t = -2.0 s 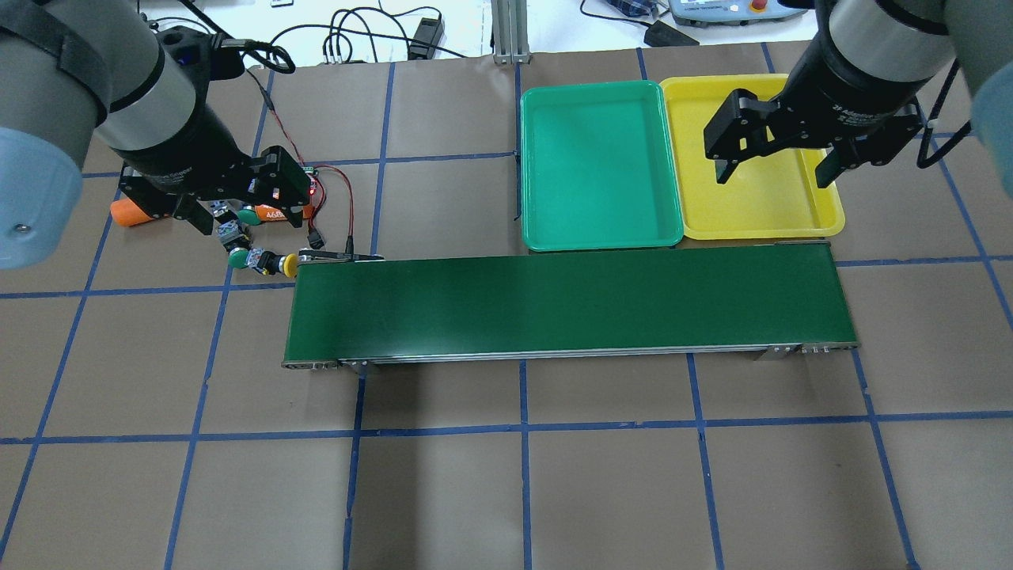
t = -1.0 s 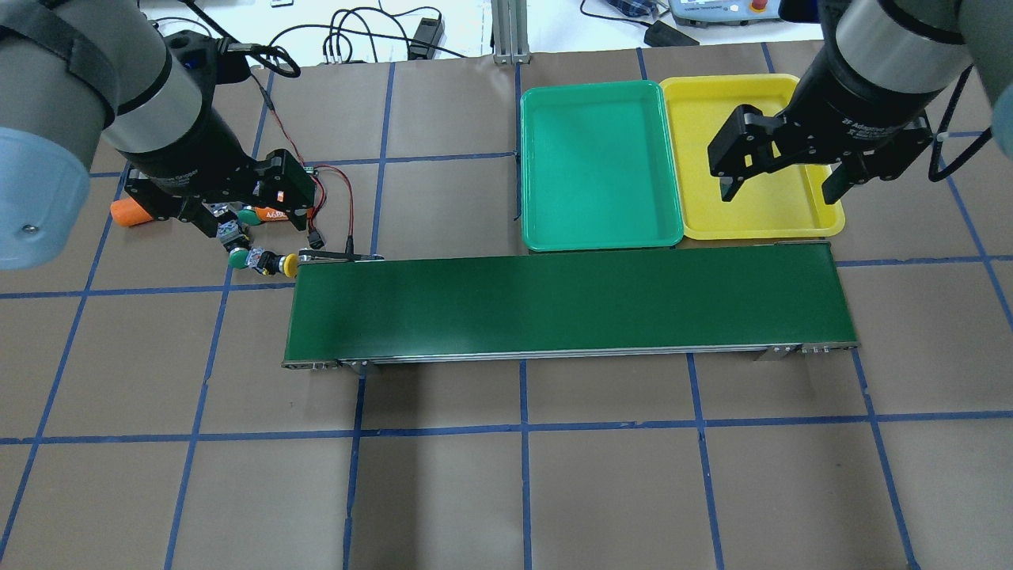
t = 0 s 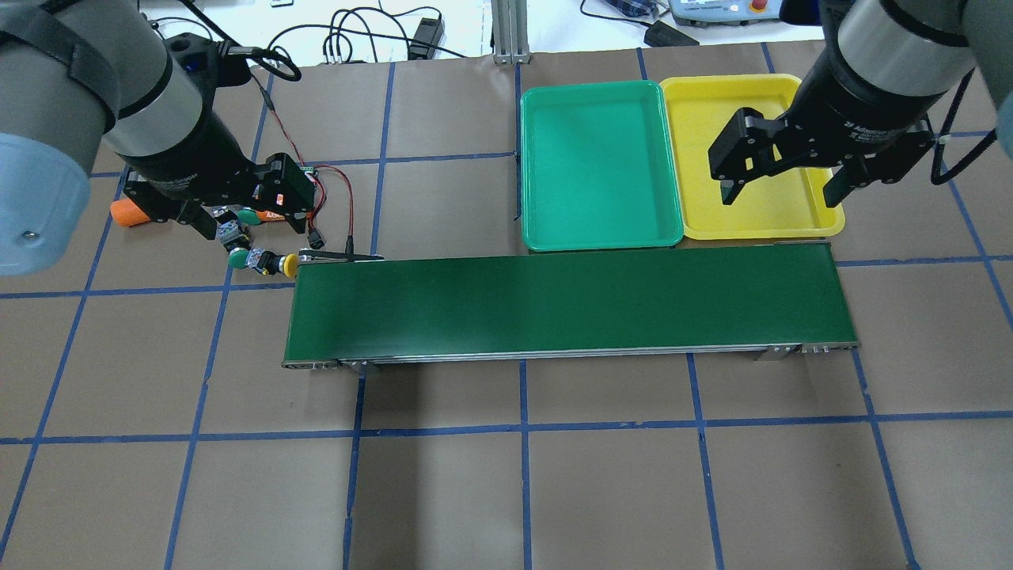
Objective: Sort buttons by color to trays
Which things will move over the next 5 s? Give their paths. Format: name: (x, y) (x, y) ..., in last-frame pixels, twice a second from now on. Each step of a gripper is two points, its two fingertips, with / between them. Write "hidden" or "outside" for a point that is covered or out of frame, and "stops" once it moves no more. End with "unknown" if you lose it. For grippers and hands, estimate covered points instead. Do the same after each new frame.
robot's left gripper: (218, 232)/(299, 227) (218, 235)/(299, 231) (217, 243)/(298, 238) (218, 249)/(298, 245) (217, 250)/(298, 246) (216, 249)/(297, 244) (214, 247)/(294, 242) (182, 238)/(262, 227) (123, 217)/(197, 203) (110, 201)/(178, 188) (91, 193)/(154, 178)

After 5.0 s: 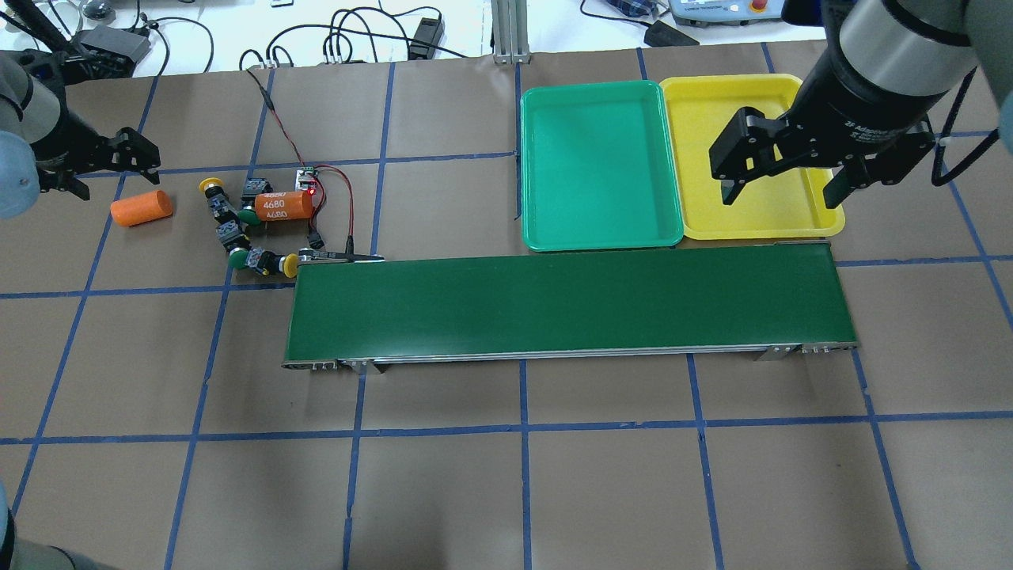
plain orange cylinder: (141, 209) (141, 209) (141, 209) (141, 209) (141, 209) (141, 209) (138, 211) (138, 211) (136, 205) (132, 195) (130, 186)
robot's left gripper: (91, 193)/(155, 179) (85, 177)/(145, 164) (90, 171)/(146, 158) (106, 181)/(159, 169) (104, 191)/(157, 178) (106, 199)/(158, 186) (100, 203)/(153, 191) (103, 206)/(156, 194) (109, 211)/(161, 199) (116, 210)/(164, 202) (105, 186)/(158, 182)

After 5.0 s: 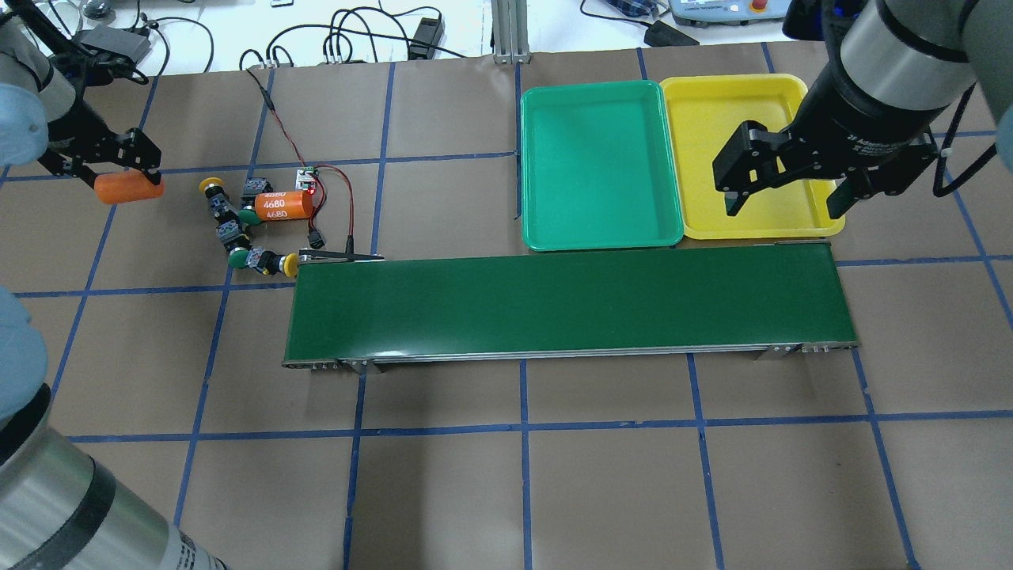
plain orange cylinder: (128, 185) (209, 207) (291, 250) (316, 267) (323, 279) (327, 290) (337, 295) (348, 295) (359, 295) (372, 295) (384, 295)
robot's left gripper: (105, 187)/(158, 182) (177, 200)/(233, 197) (267, 251)/(324, 246) (296, 264)/(353, 264) (290, 283)/(346, 288) (295, 285)/(354, 290) (283, 268)/(347, 273) (226, 218)/(300, 221) (173, 187)/(246, 184) (172, 166)/(240, 162) (191, 164)/(254, 161)

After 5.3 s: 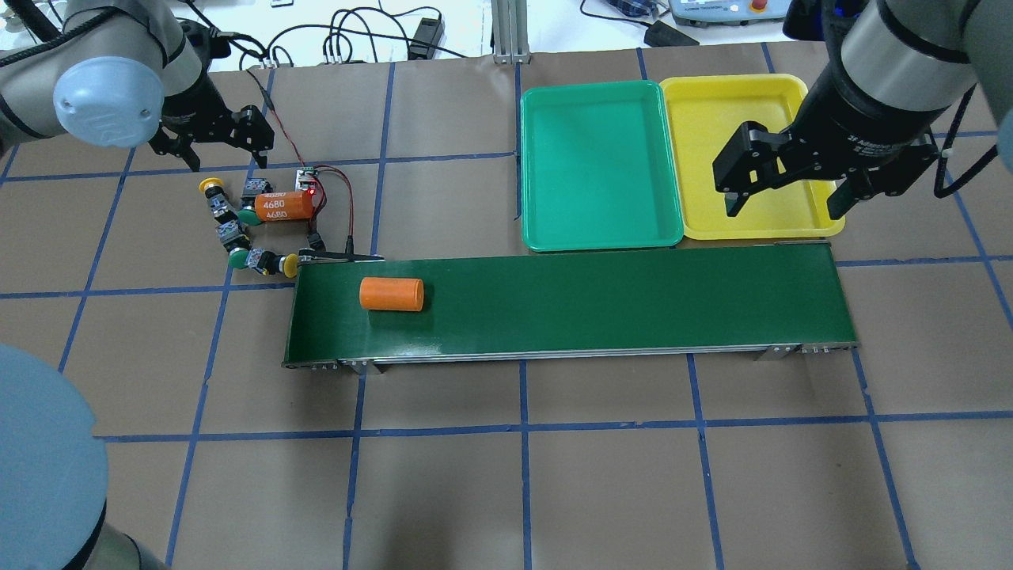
plain orange cylinder: (391, 295) (403, 294) (414, 293) (426, 293) (439, 293) (450, 292) (462, 291) (474, 291) (486, 291) (497, 290) (509, 290)
orange cylinder marked 4680: (283, 206) (283, 206) (283, 206) (283, 206) (283, 206) (283, 206) (287, 203) (275, 203) (291, 231) (313, 272) (323, 290)
robot's left gripper: (200, 167)/(261, 164) (219, 181)/(276, 178) (233, 192)/(287, 188) (249, 201)/(300, 197) (253, 204)/(304, 199) (255, 208)/(306, 204) (262, 210)/(308, 206) (249, 204)/(299, 200) (261, 237)/(316, 233) (286, 284)/(341, 283) (291, 293)/(347, 292)

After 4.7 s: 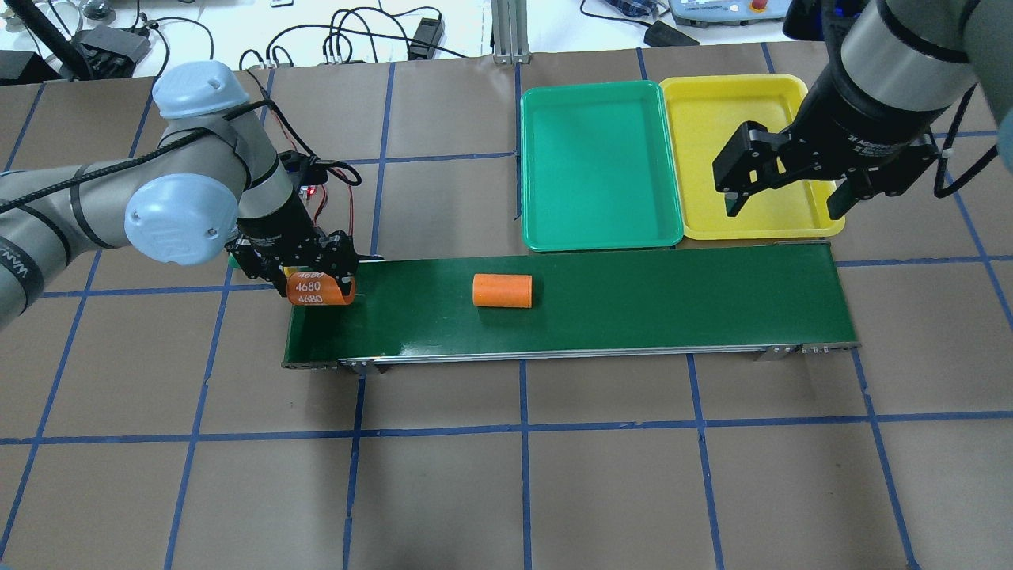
plain orange cylinder: (502, 290) (514, 290) (526, 290) (537, 290) (548, 289) (559, 288) (571, 288) (582, 288) (593, 287) (605, 287) (617, 287)
orange cylinder marked 4680: (320, 288) (326, 291) (337, 291) (348, 291) (359, 291) (369, 291) (380, 291) (391, 290) (402, 290) (413, 290) (425, 290)
robot's left gripper: (290, 292)/(344, 291) (289, 292)/(347, 291) (241, 244)/(306, 243) (120, 188)/(188, 188) (104, 170)/(164, 169) (137, 178)/(191, 174) (158, 189)/(209, 182) (177, 196)/(225, 185) (185, 203)/(232, 191) (196, 209)/(231, 200) (200, 196)/(218, 192)

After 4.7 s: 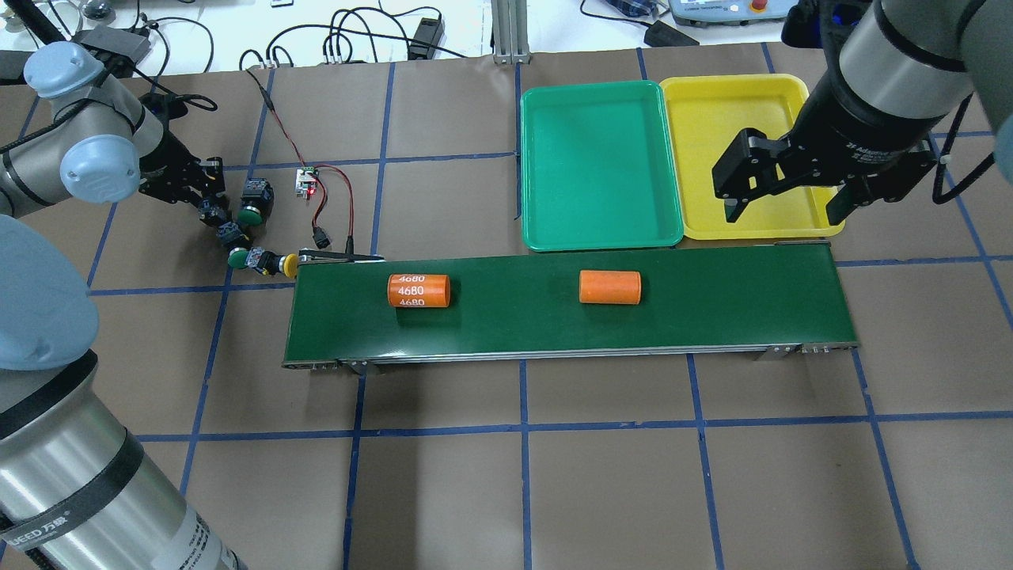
plain orange cylinder: (609, 287) (622, 287) (634, 286) (646, 285) (659, 285) (670, 284) (683, 283) (696, 283) (708, 283) (721, 282) (733, 282)
orange cylinder marked 4680: (418, 290) (430, 290) (442, 289) (454, 288) (465, 288) (477, 288) (490, 288) (502, 288) (513, 287) (526, 287) (538, 287)
yellow push button: (214, 203) (210, 190) (238, 221) (283, 277) (304, 296) (315, 298) (328, 299) (340, 299) (352, 299) (365, 298) (377, 298)
robot's left gripper: (206, 206)/(222, 202) (199, 189)/(217, 185) (236, 217)/(256, 214) (280, 282)/(301, 280) (297, 298)/(317, 296) (297, 302)/(326, 300) (258, 268)/(320, 263) (189, 198)/(256, 195) (193, 164)/(252, 167) (214, 183)/(265, 188) (230, 197)/(275, 202)

